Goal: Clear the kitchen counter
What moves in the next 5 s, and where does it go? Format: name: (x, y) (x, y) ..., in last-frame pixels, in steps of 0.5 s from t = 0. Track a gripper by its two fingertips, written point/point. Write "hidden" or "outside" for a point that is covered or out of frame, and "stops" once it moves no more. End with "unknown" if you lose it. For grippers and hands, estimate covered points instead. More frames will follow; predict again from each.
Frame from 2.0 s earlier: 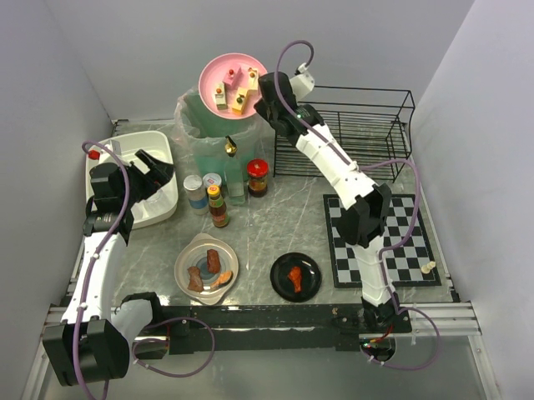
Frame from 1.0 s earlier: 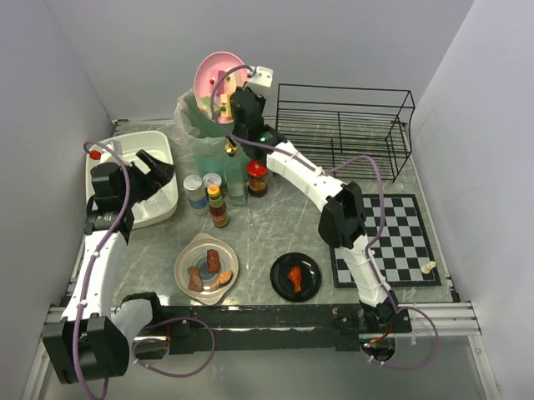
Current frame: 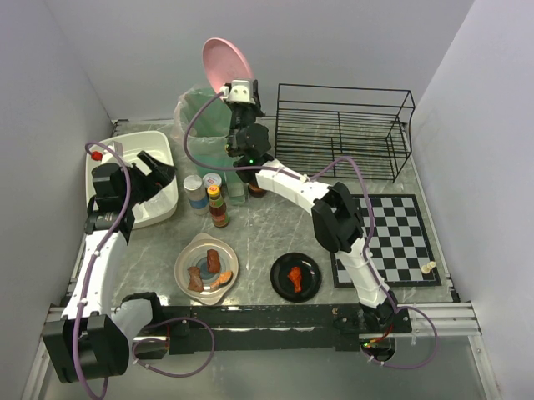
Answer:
pink plate: (229, 72) (232, 48) (221, 85) (212, 118) (207, 127) (199, 132) (155, 131) (121, 134) (128, 155) (133, 161) (139, 167)
robot's left gripper: (155, 183)/(174, 168) (149, 168)/(168, 155) (155, 137)/(170, 133) (160, 133)/(176, 133) (170, 134)/(183, 134) (184, 136)/(186, 136) (130, 122)/(131, 120) (111, 151)/(112, 149) (117, 166)/(119, 163) (118, 172)/(130, 157) (113, 177)/(129, 157)
robot's right gripper: (254, 79)/(255, 79) (267, 56)/(268, 56) (260, 84)/(260, 84) (249, 112)/(249, 112) (246, 116)/(246, 116) (240, 122)/(250, 119) (285, 115)/(311, 114) (319, 131)/(345, 132) (317, 138)/(342, 140) (315, 144)/(340, 145) (322, 156)/(348, 157)

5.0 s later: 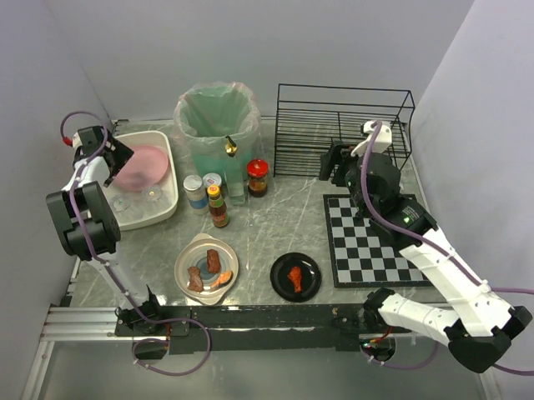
beige plate with handles: (206, 268) (206, 268) (206, 268) (206, 268) (206, 268) (206, 268) (206, 268) (211, 268) (234, 267) (245, 259) (251, 250)
dark red rib piece: (214, 261) (214, 261) (214, 261) (214, 261) (214, 261) (214, 261) (214, 261) (218, 260) (242, 259) (253, 252) (259, 243)
brown steak piece: (195, 279) (195, 279) (195, 279) (195, 279) (195, 279) (195, 279) (195, 279) (199, 278) (223, 277) (233, 269) (238, 259)
orange salmon piece: (222, 279) (222, 279) (222, 279) (222, 279) (222, 279) (222, 279) (222, 279) (226, 279) (249, 279) (260, 272) (265, 264)
robot's left gripper: (113, 177)/(129, 157) (108, 154)/(127, 132) (138, 144)/(159, 129) (149, 160)/(170, 148) (150, 161)/(171, 150) (149, 161)/(169, 150) (149, 163)/(170, 151) (150, 174)/(171, 161) (157, 191)/(177, 180) (175, 211)/(190, 200) (189, 222)/(199, 213)
robot's right gripper: (322, 156)/(348, 158) (310, 203)/(332, 203) (304, 248)/(321, 247) (280, 240)/(295, 239) (243, 260)/(255, 257) (231, 258)/(244, 257) (231, 256)/(236, 256) (236, 256)/(236, 256) (264, 258)/(264, 258) (274, 250)/(274, 250) (280, 241)/(280, 241)

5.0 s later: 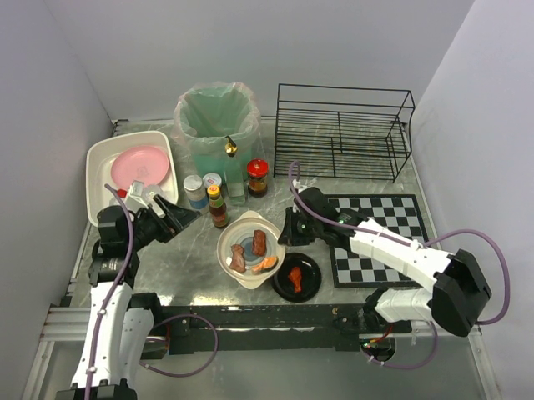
beige plate with handles: (251, 249) (254, 249) (256, 246) (256, 245) (256, 242) (255, 241) (255, 242) (255, 243) (254, 247) (250, 245) (255, 183)
dark red rib piece: (259, 242) (262, 242) (264, 239) (264, 237) (264, 236) (264, 234) (263, 235) (263, 236) (261, 240) (259, 238) (265, 175)
brown steak piece: (238, 258) (240, 259) (242, 255) (241, 253) (241, 252) (240, 251) (239, 252) (240, 254) (239, 258) (236, 256) (240, 199)
orange salmon piece: (265, 264) (268, 265) (270, 262) (270, 261) (270, 259) (270, 258) (270, 259) (270, 259) (269, 262) (266, 261) (275, 204)
robot's left gripper: (189, 222)/(200, 213) (204, 228)/(212, 220) (219, 236)/(227, 229) (228, 238)/(233, 233) (234, 238)/(237, 234) (235, 236)/(239, 231) (236, 236)/(241, 230) (237, 233)/(241, 229) (239, 234)/(241, 232) (232, 238)/(235, 236) (235, 170)/(238, 168)
robot's right gripper: (280, 241)/(281, 241) (283, 241)/(284, 241) (285, 238)/(286, 238) (285, 237)/(286, 237) (286, 235)/(287, 235) (285, 234)/(286, 234) (284, 234)/(285, 234) (284, 235)/(285, 235) (284, 234)/(285, 235) (296, 193)/(309, 193) (312, 197)/(326, 198)

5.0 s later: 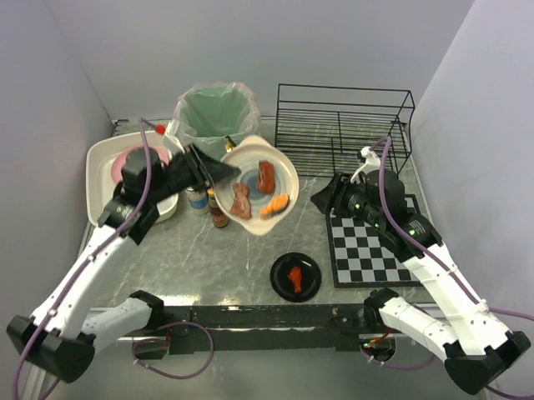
beige plate with handles: (255, 185) (231, 109) (211, 73) (211, 88) (219, 99) (227, 95) (233, 93) (234, 92) (147, 73) (123, 121) (117, 152)
dark red rib piece: (266, 177) (238, 101) (217, 67) (216, 82) (227, 100) (251, 118) hidden hidden hidden hidden hidden
brown steak piece: (240, 201) (225, 128) (206, 91) (208, 104) (216, 117) (222, 116) (234, 126) hidden hidden hidden hidden
orange salmon piece: (275, 206) (251, 124) (230, 85) (228, 101) (234, 118) (237, 118) (239, 125) hidden hidden hidden hidden
green lined trash bin: (219, 132) (219, 132) (219, 132) (219, 131) (221, 130) (228, 132) stops
robot's left gripper: (235, 170)/(238, 168) (213, 104)/(214, 100) (195, 73)/(195, 69) (189, 83)/(190, 79) (205, 95)/(209, 93) (210, 84)/(216, 84) (218, 83)/(224, 85) (221, 73)/(228, 76) (128, 67)/(135, 64) (73, 138)/(74, 132) (93, 157)/(93, 151)
robot's right gripper: (312, 197)/(326, 198) (313, 207)/(327, 209) (312, 214)/(325, 216) (311, 213)/(324, 215) (311, 219)/(324, 221) (310, 223)/(323, 225) (309, 226)/(321, 227) (307, 227)/(319, 229) (304, 228)/(315, 229) (301, 230)/(313, 231) (300, 233)/(311, 233)

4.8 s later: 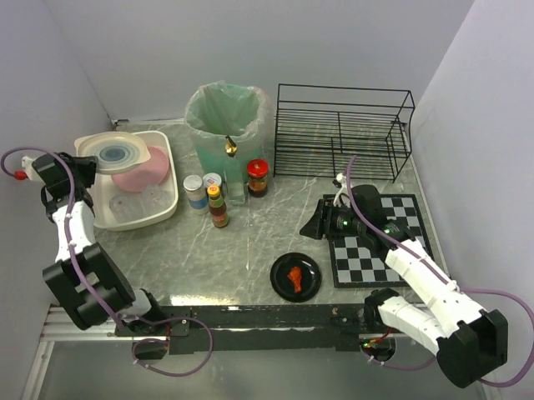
beige plate with handles: (113, 152) (123, 152) (132, 153) (135, 156) (135, 157) (138, 163) stops
black plate: (296, 277) (296, 277) (296, 277) (296, 277) (296, 277) (296, 277) (296, 277) (296, 277) (295, 277) (291, 278) (278, 280)
red chicken drumstick: (295, 277) (295, 277) (295, 277) (295, 277) (295, 277) (295, 277) (295, 277) (295, 277) (294, 277) (290, 279) (275, 279)
robot's left gripper: (92, 162)/(93, 156) (94, 155)/(96, 150) (112, 157)/(115, 152) (115, 158)/(118, 153) (117, 159)/(120, 155) (108, 152)/(120, 140) (111, 153)/(122, 141) (87, 122)/(104, 104) (125, 140)/(144, 127) (133, 149)/(151, 136) (134, 150)/(153, 138)
robot's right gripper: (301, 231)/(312, 232) (300, 234)/(311, 235) (300, 235)/(311, 235) (300, 235)/(311, 235) (300, 235)/(311, 236) (299, 236)/(311, 236) (299, 236)/(310, 236) (301, 241)/(314, 242) (307, 259)/(322, 259) (300, 263)/(310, 264) (298, 276)/(298, 276)

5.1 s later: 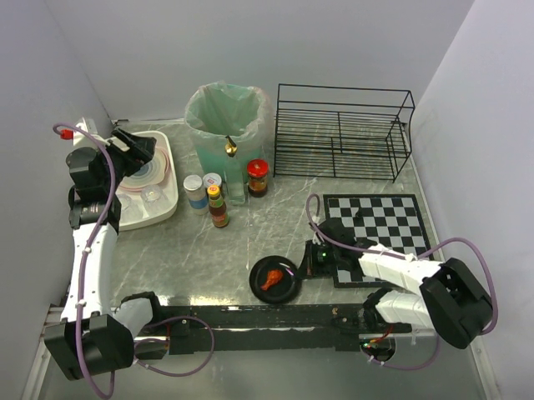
black plate: (275, 280) (281, 237) (284, 180) (284, 114) (264, 94) (249, 85) (244, 87) (235, 88) (238, 73) (234, 77) (227, 91)
red chicken drumstick: (272, 279) (277, 237) (279, 180) (279, 114) (259, 94) (243, 90) (239, 103) (233, 110) hidden hidden hidden
robot's left gripper: (135, 151)/(153, 138) (132, 156)/(150, 143) (131, 157)/(148, 144) (131, 158)/(148, 144) (132, 159)/(149, 145) (131, 160)/(147, 146) (133, 161)/(149, 147) (134, 161)/(149, 147) (139, 157)/(154, 145) (158, 137)/(169, 136) (178, 127)/(188, 135)
robot's right gripper: (297, 277)/(297, 277) (303, 241)/(303, 241) (314, 188)/(314, 188) (309, 124)/(309, 124) (291, 103)/(291, 103) (264, 98)/(264, 98) (269, 95)/(269, 95) (250, 89)/(250, 89) (259, 76)/(259, 76) (275, 54)/(275, 54) (256, 89)/(256, 89)

